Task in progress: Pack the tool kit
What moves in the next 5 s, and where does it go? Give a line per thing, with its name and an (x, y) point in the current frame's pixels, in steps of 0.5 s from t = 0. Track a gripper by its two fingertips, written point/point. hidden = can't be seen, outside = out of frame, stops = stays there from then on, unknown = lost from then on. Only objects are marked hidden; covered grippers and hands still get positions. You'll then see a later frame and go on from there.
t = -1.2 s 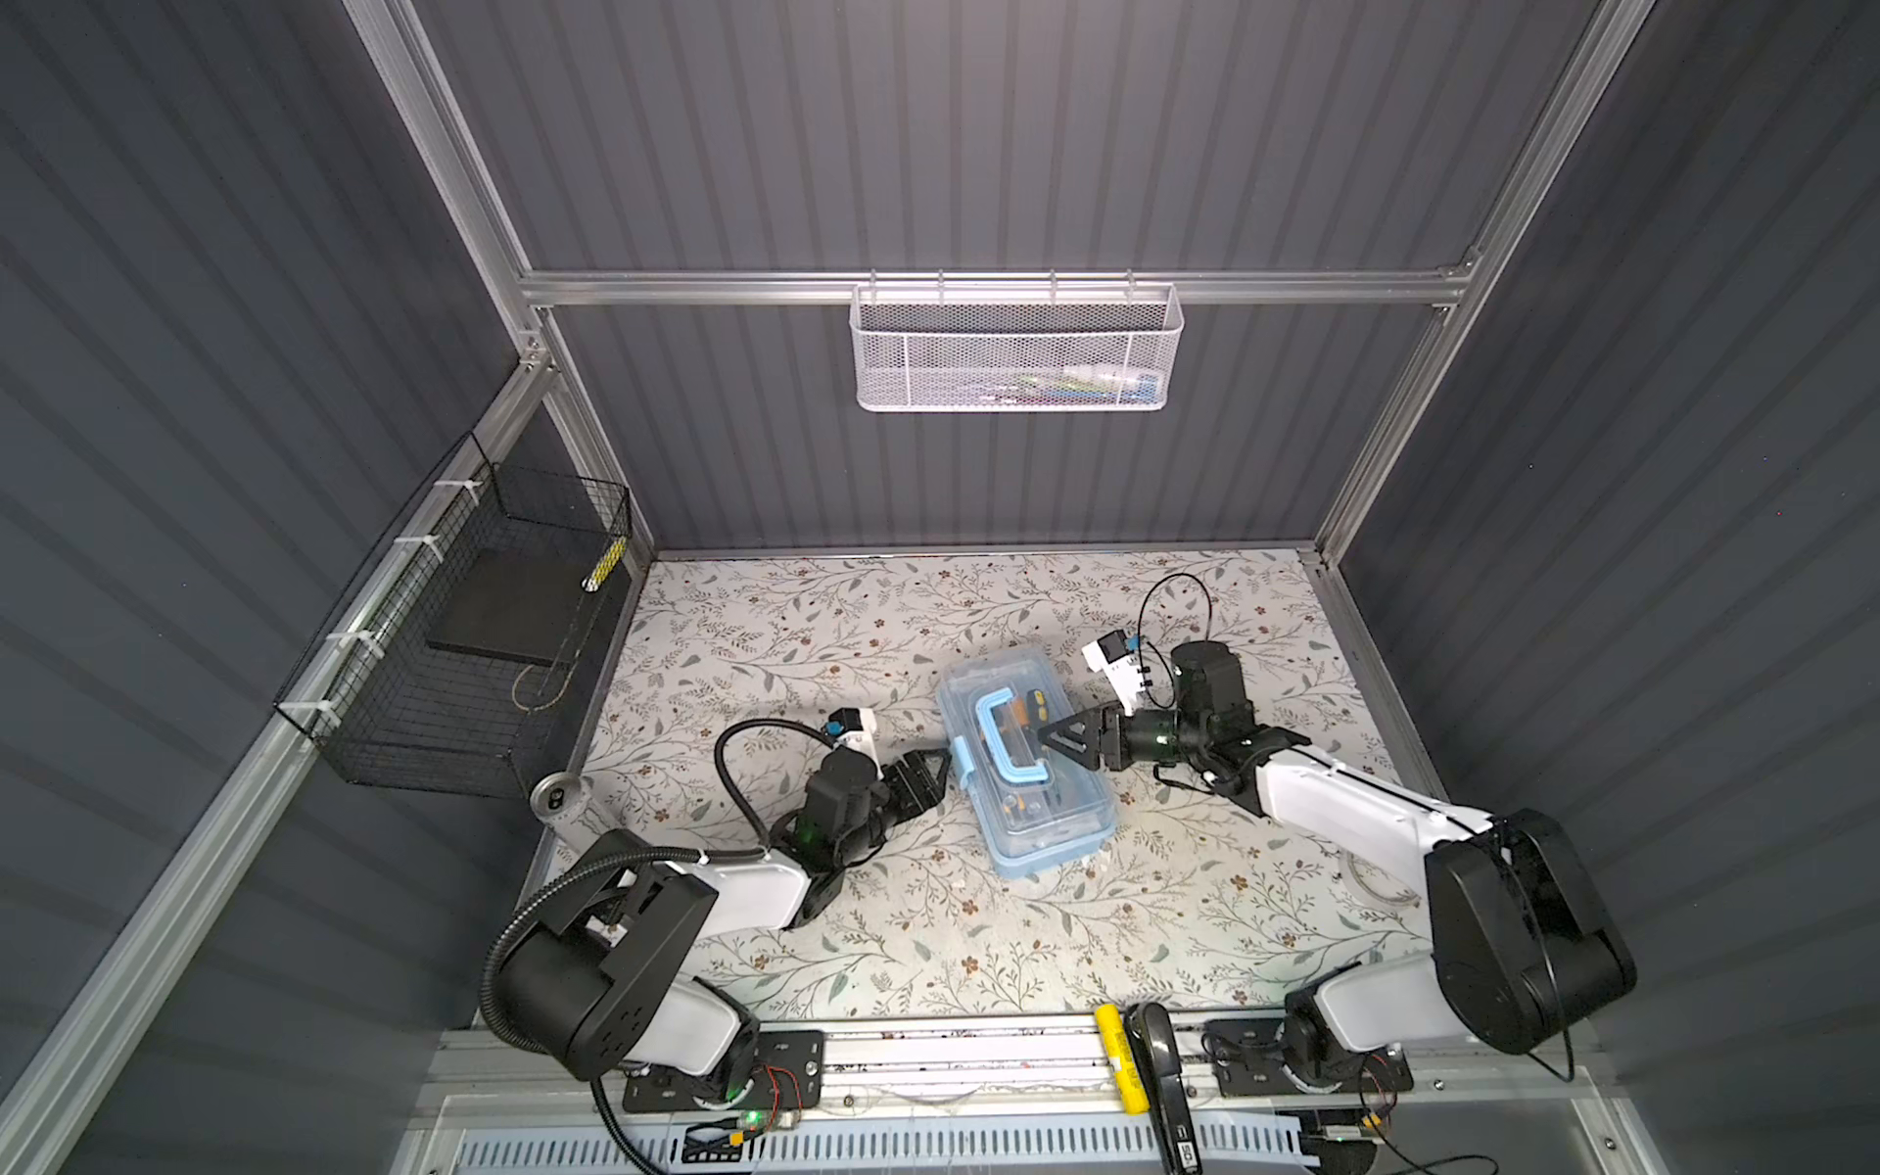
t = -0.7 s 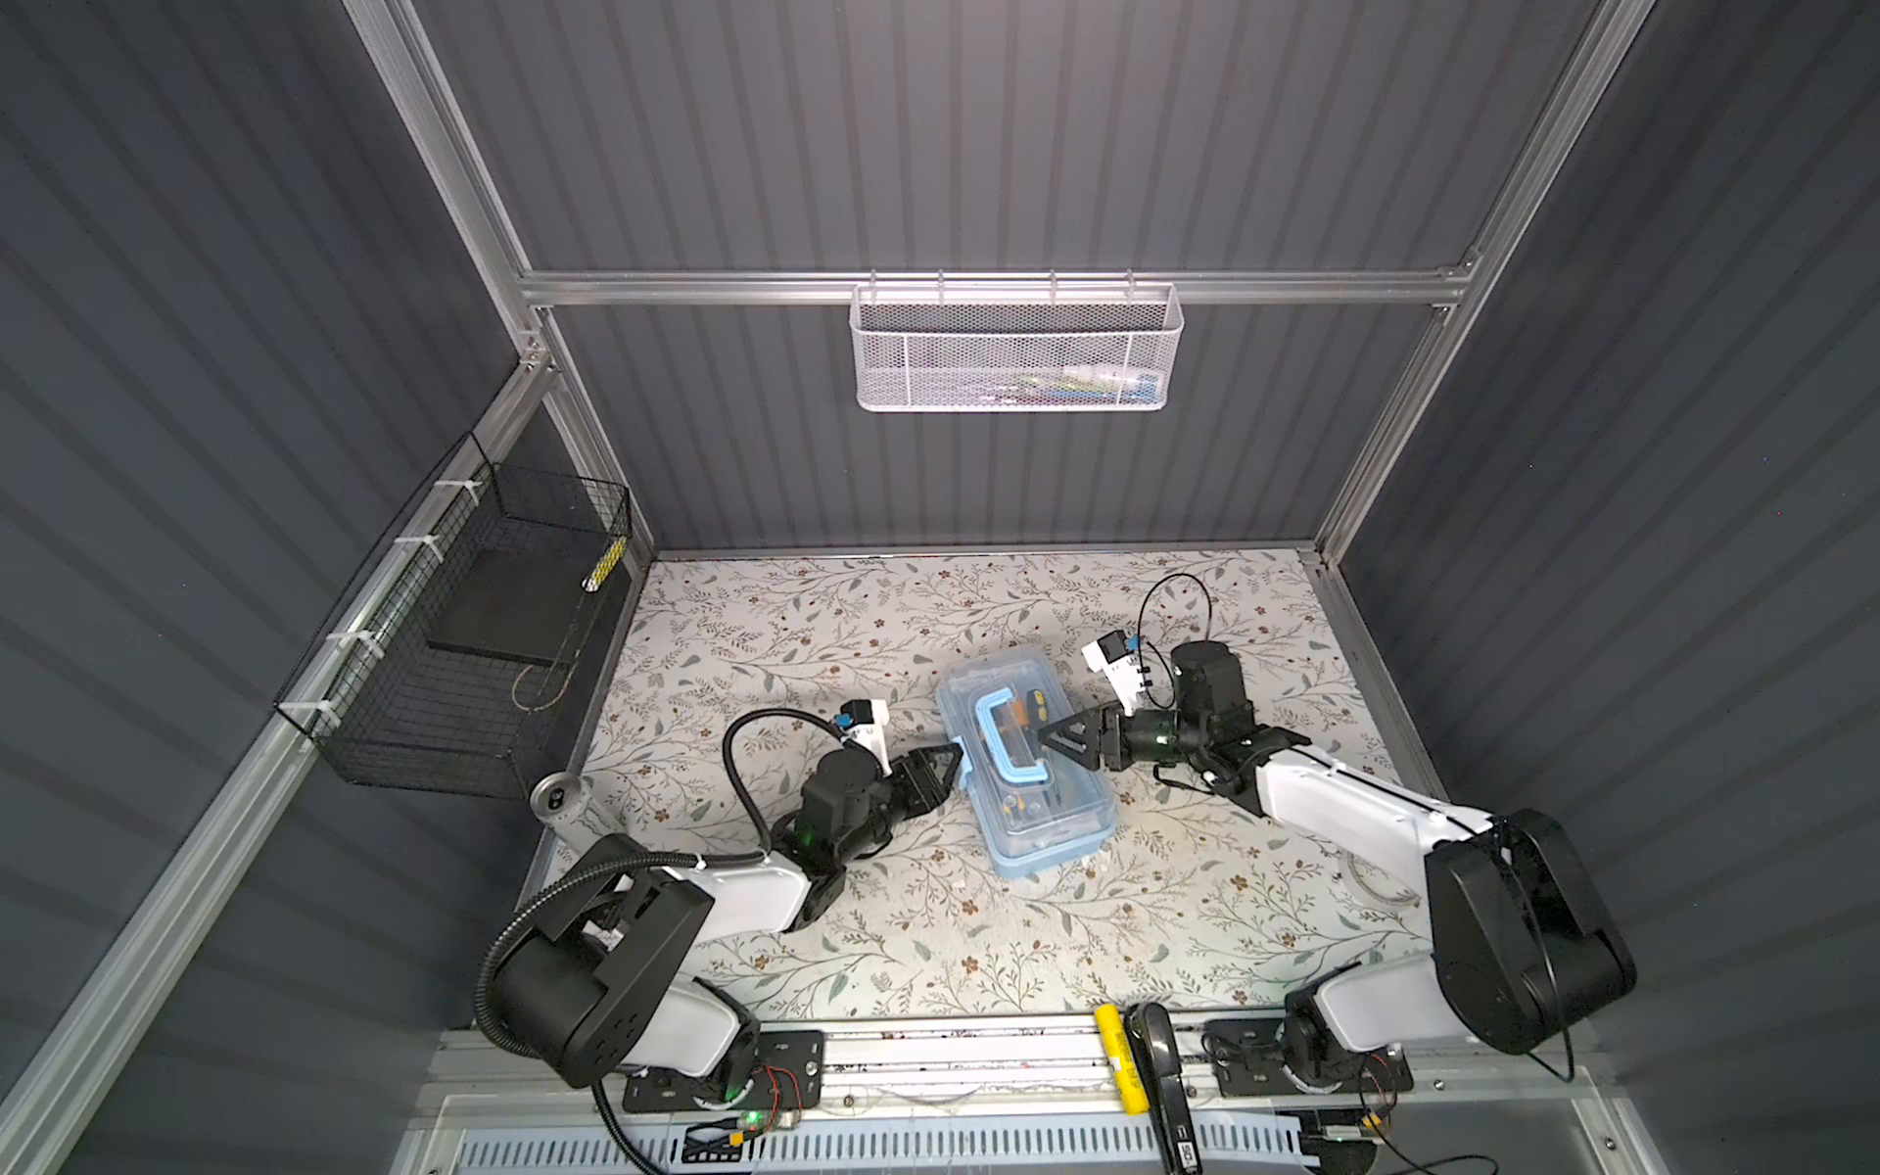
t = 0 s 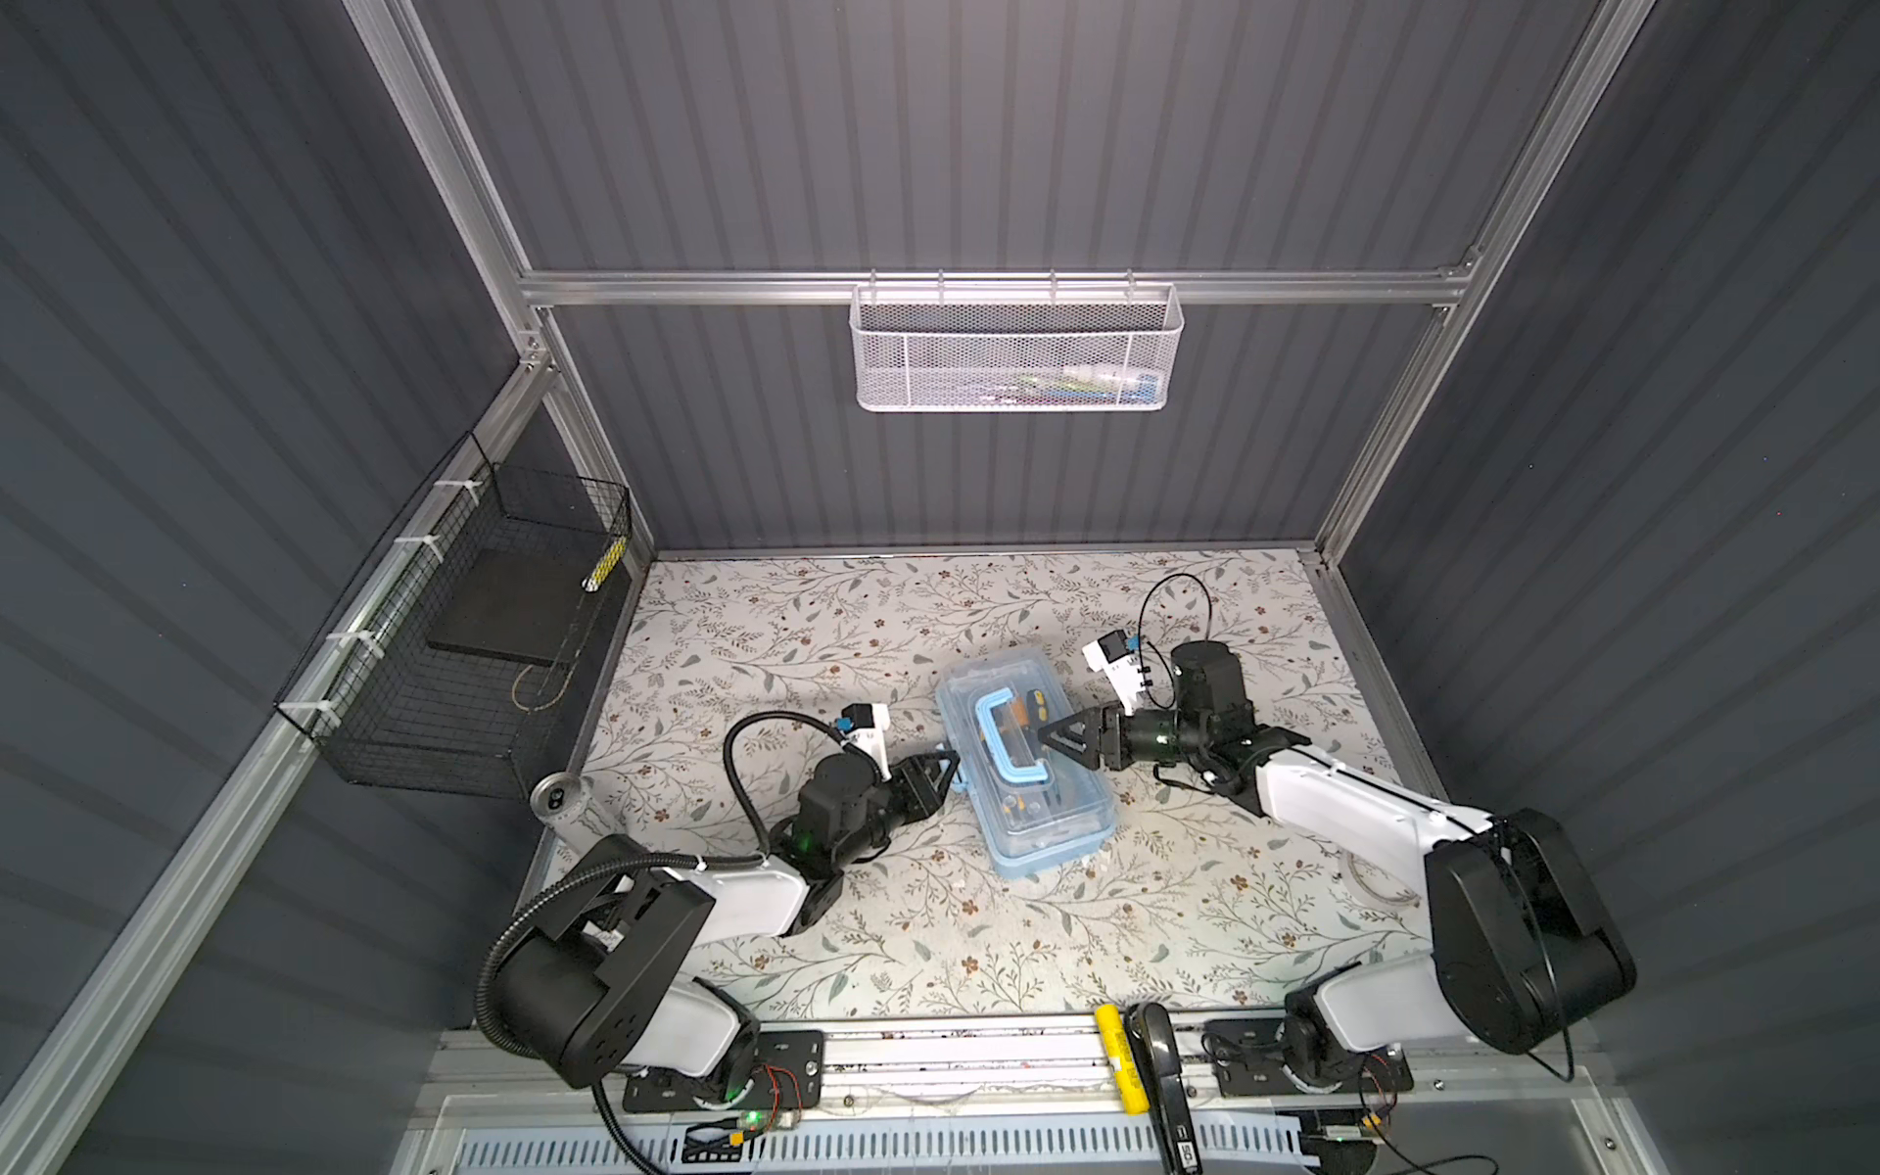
robot's left gripper: (942, 763)/(958, 757) (944, 759)/(961, 754) (945, 762)/(959, 757) (950, 765)/(960, 762) (951, 768)/(961, 765) (956, 770)/(965, 767) (959, 768)/(967, 766) (939, 768)/(947, 766) (928, 791)/(930, 791) (950, 776)/(951, 775) (955, 783)/(957, 783)

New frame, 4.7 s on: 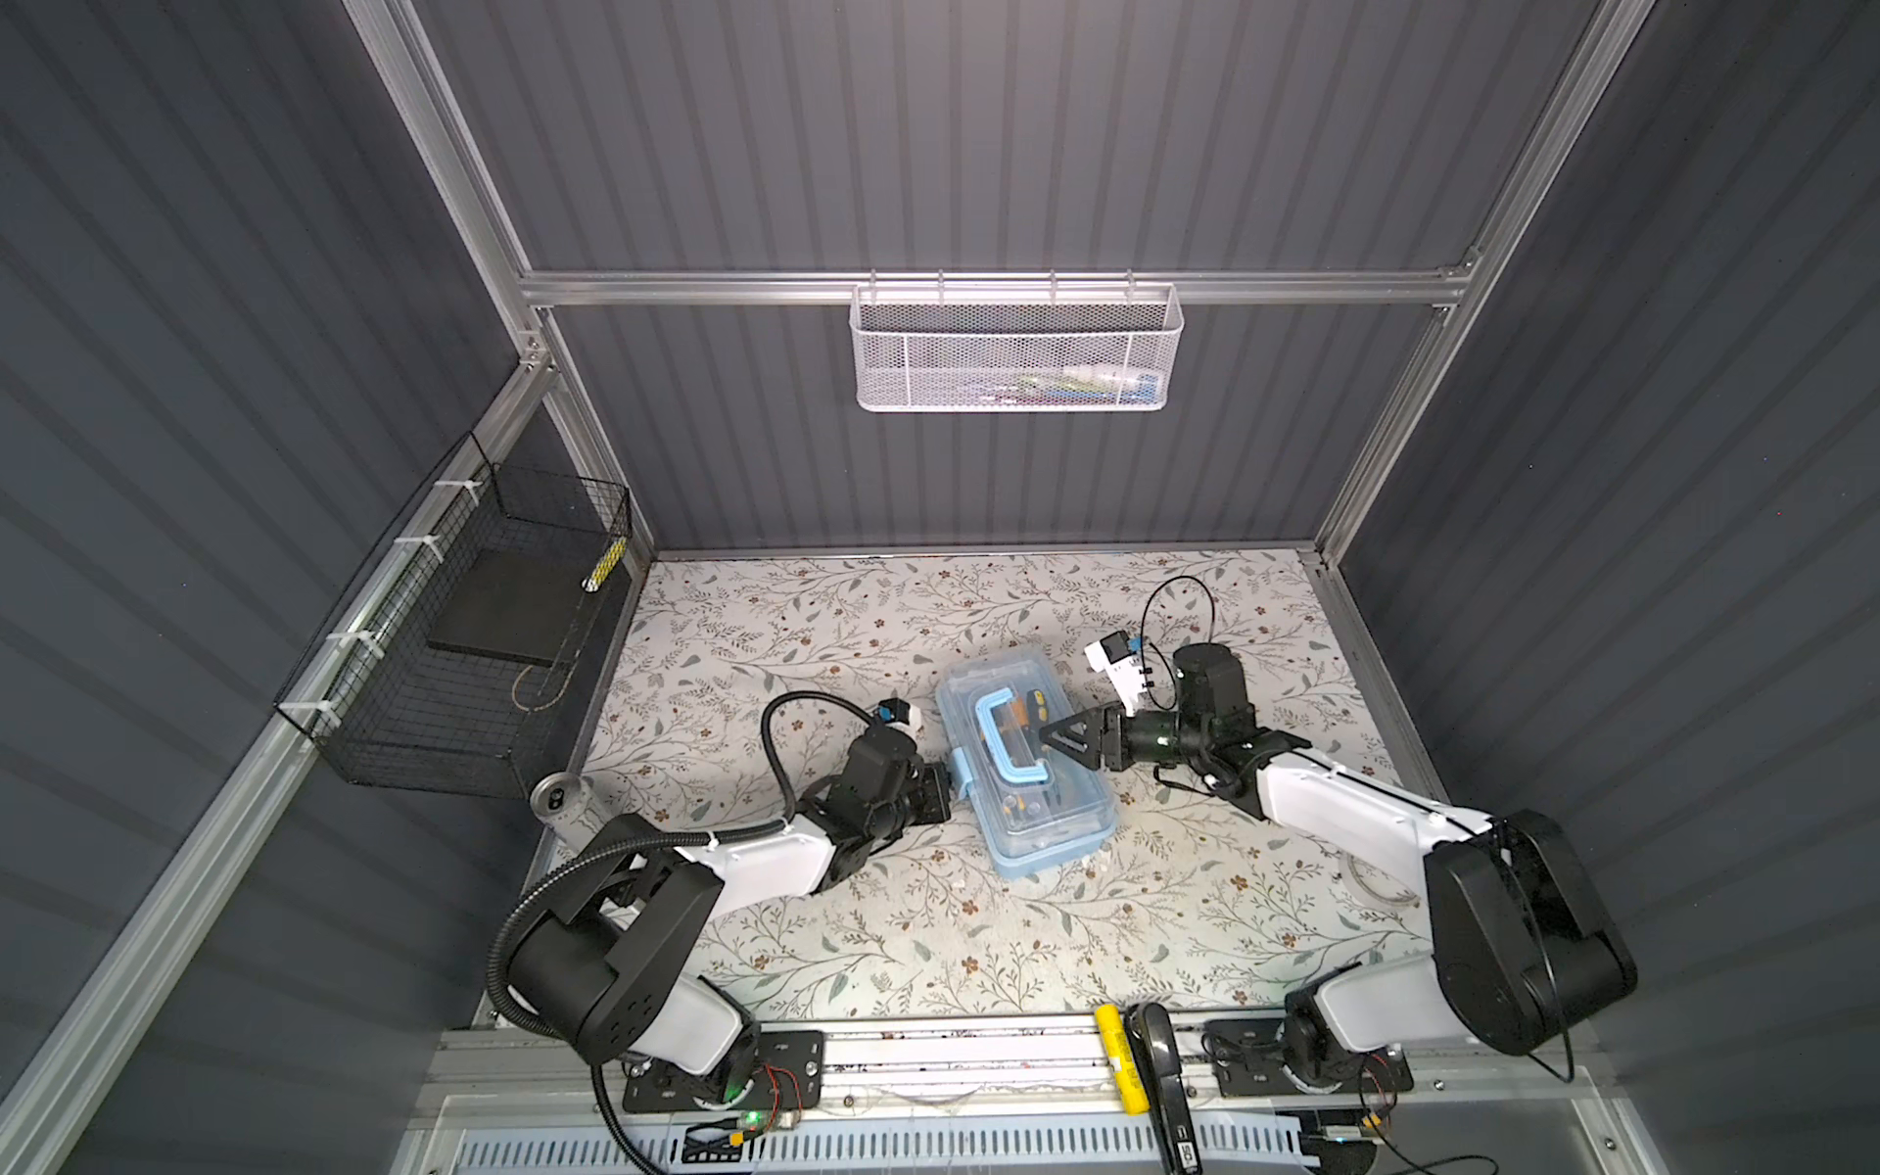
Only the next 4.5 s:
robot's left gripper: (951, 779)/(952, 779) (963, 772)/(964, 772) (986, 735)/(987, 735) (939, 729)/(941, 729) (961, 743)/(962, 743) (977, 741)/(977, 741) (986, 750)/(987, 750) (923, 717)/(962, 718) (711, 758)/(789, 744) (717, 745)/(790, 735)
robot's right gripper: (1042, 738)/(1058, 730) (1044, 737)/(1060, 728) (1047, 730)/(1064, 723) (1097, 736)/(1124, 738) (1088, 735)/(1111, 737) (1080, 734)/(1103, 737) (1073, 729)/(1096, 731) (1092, 721)/(1118, 722) (1237, 722)/(1297, 734) (1248, 718)/(1318, 730)

